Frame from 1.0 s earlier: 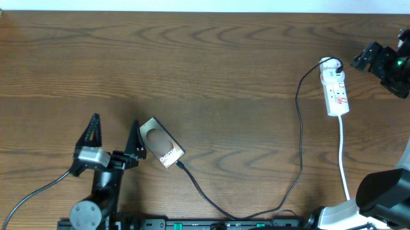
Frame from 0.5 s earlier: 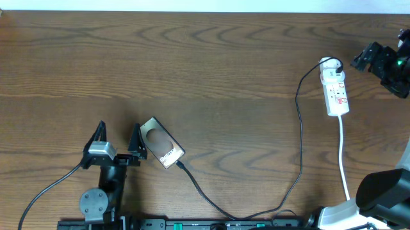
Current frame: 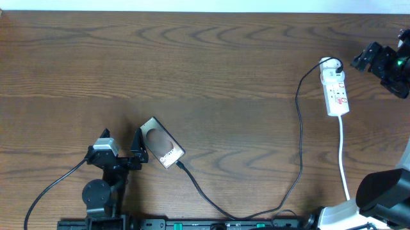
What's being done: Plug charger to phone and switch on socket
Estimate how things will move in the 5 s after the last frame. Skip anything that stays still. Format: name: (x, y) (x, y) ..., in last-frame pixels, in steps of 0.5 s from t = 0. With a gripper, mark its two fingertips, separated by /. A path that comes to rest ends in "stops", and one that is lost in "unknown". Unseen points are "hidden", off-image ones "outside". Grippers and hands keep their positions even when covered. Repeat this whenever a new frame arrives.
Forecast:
robot's right gripper: (354, 62)/(383, 81) (354, 62)/(383, 81) (354, 62)/(383, 81) (357, 61)/(388, 80) (341, 40)/(378, 47) (316, 90)/(353, 91) (305, 119)/(340, 119) (297, 130)/(328, 131) stops

